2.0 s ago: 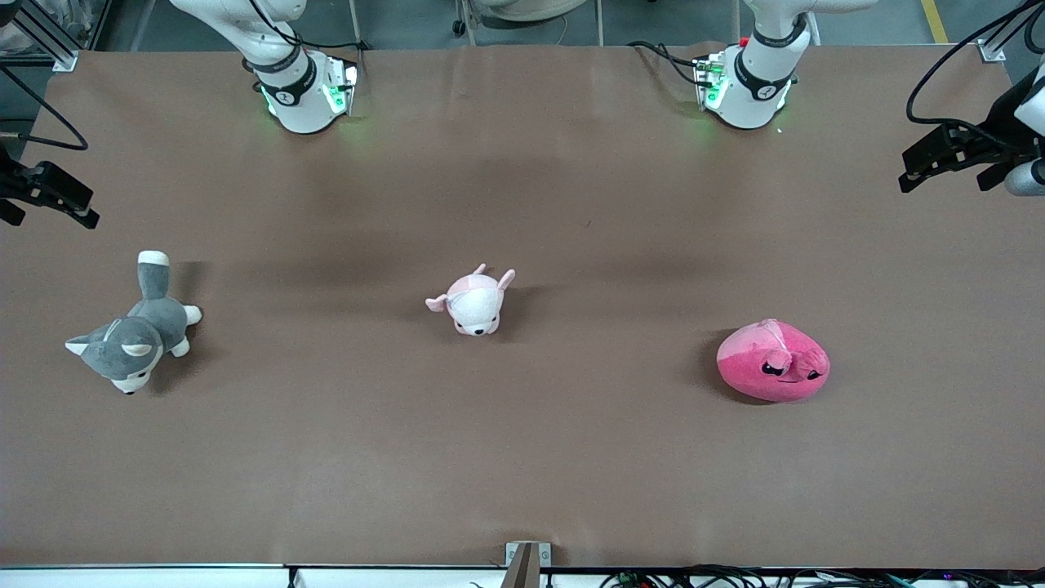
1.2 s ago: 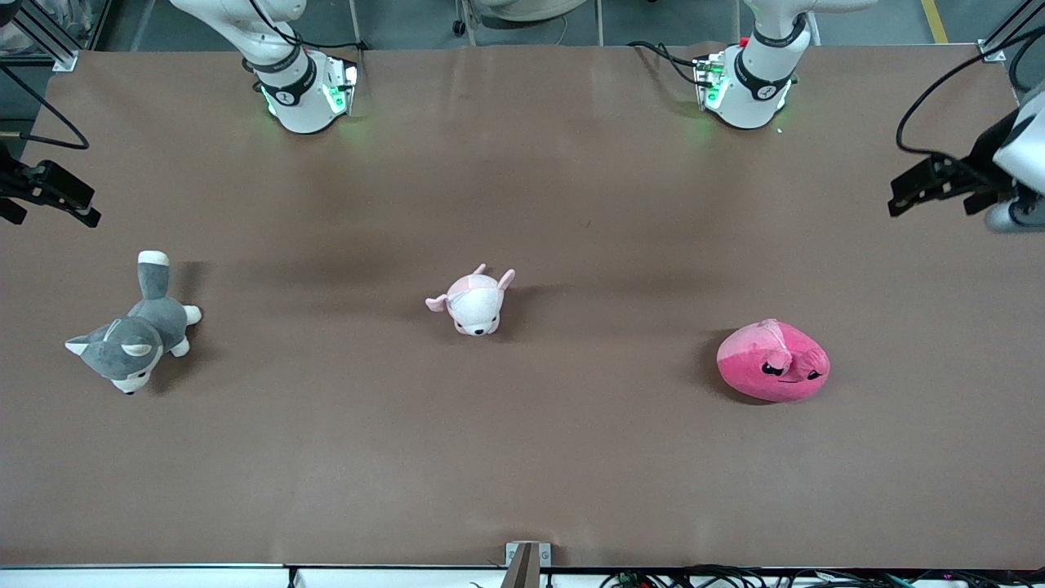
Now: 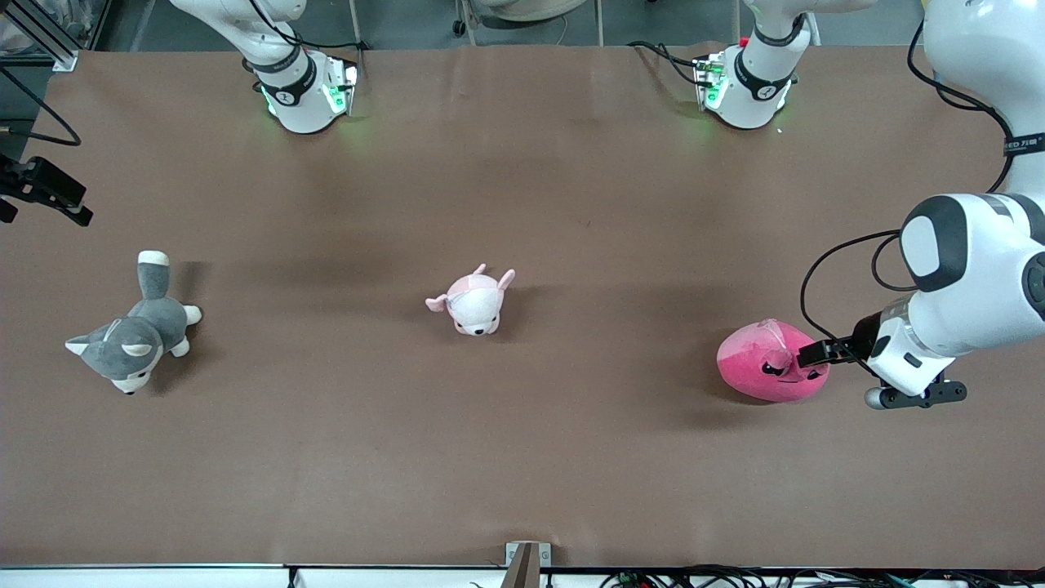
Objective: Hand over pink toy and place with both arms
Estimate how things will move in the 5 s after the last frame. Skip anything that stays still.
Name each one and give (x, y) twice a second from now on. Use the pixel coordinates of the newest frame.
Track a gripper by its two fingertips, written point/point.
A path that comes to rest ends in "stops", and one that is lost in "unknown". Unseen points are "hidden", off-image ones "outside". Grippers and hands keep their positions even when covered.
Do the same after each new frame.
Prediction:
round bright pink plush toy: (772, 361) (772, 361) (772, 361) (763, 364) (710, 357) (612, 333) (506, 294) (428, 267) (407, 264) stops
robot's left gripper: (802, 362)/(846, 358) (802, 366)/(837, 362) (809, 365)/(818, 364) (799, 369)/(803, 369) (743, 353)/(748, 354) (639, 315)/(644, 314) (526, 259)/(531, 258) (422, 234)/(427, 234) (401, 238)/(406, 237) (397, 236)/(402, 235) (392, 238)/(397, 237)
robot's right gripper: (13, 213)/(85, 217) (5, 212)/(78, 216) (10, 214)/(83, 218) (29, 217)/(100, 219) (86, 232)/(150, 229) (158, 237)/(209, 228) (237, 239)/(281, 224) (295, 244)/(328, 235) (321, 236)/(352, 233) (331, 244)/(360, 244) (339, 253)/(365, 254)

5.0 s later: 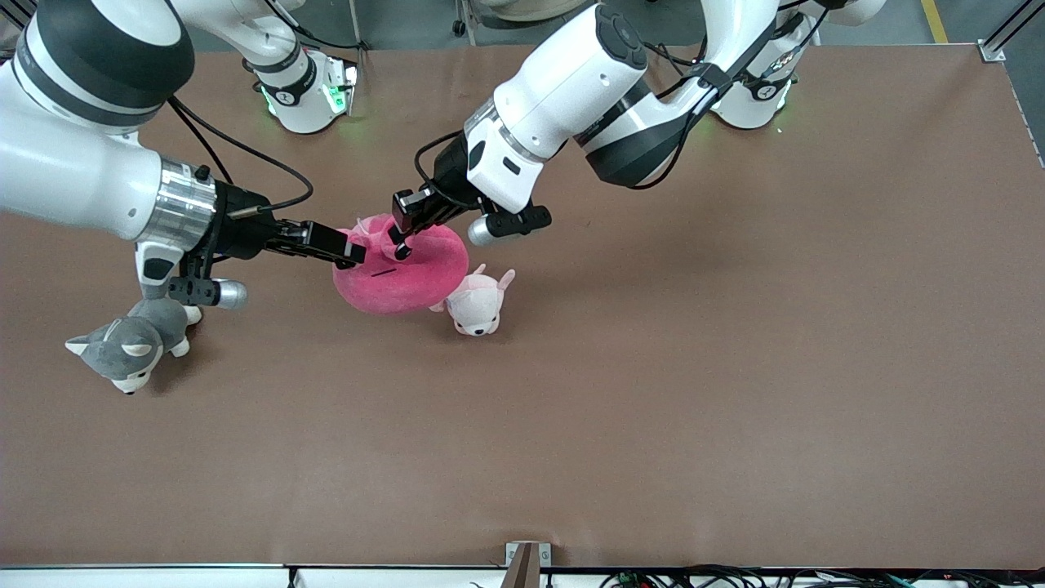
round bright pink plush toy: (400, 266) (388, 269) (375, 272) (358, 281) (329, 299) (302, 316) (304, 314) (307, 310) (310, 311) (307, 316) (302, 321)
robot's left gripper: (392, 238)/(397, 237) (392, 237)/(397, 237) (378, 234)/(405, 230) (409, 242)/(461, 232) (561, 277)/(613, 253) (725, 311)/(781, 290) (823, 260)/(889, 245) (866, 203)/(934, 195) (868, 174)/(937, 167) (872, 178)/(942, 174) (872, 179)/(942, 175)
robot's right gripper: (339, 253)/(366, 254) (360, 251)/(366, 251) (360, 250)/(365, 250) (338, 259)/(343, 259) (291, 283)/(295, 283) (268, 306)/(272, 306) (264, 300)/(267, 300) (272, 301)/(275, 301) (277, 305)/(280, 305) (273, 312)/(276, 312) (259, 317)/(272, 319)

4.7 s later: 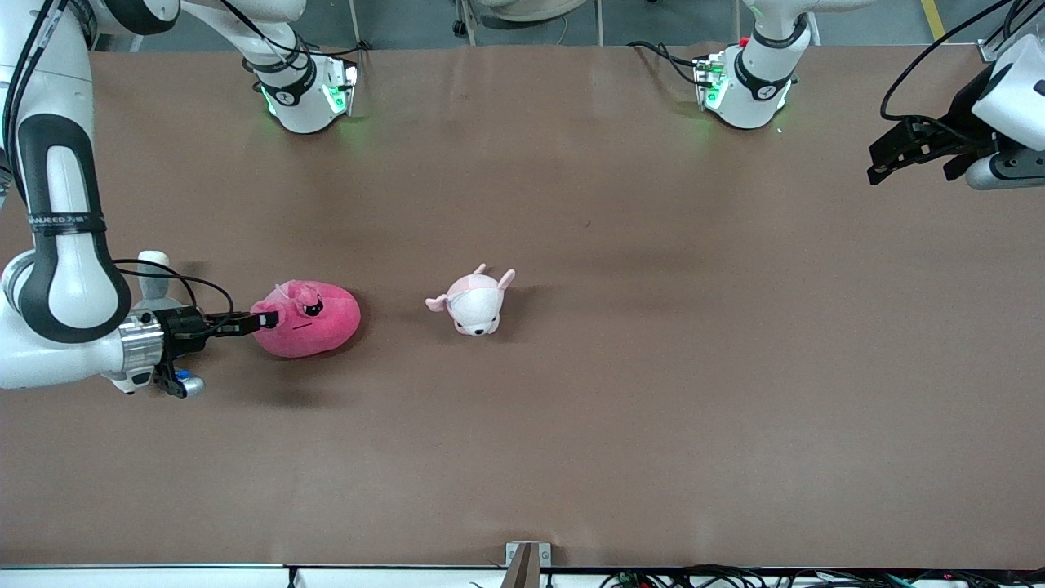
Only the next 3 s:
robot's right gripper: (272, 313)/(275, 314) (216, 323)/(239, 326) (87, 293)/(136, 293) outside/(63, 262) outside/(73, 258) (16, 210)/(88, 214) (35, 196)/(103, 200)

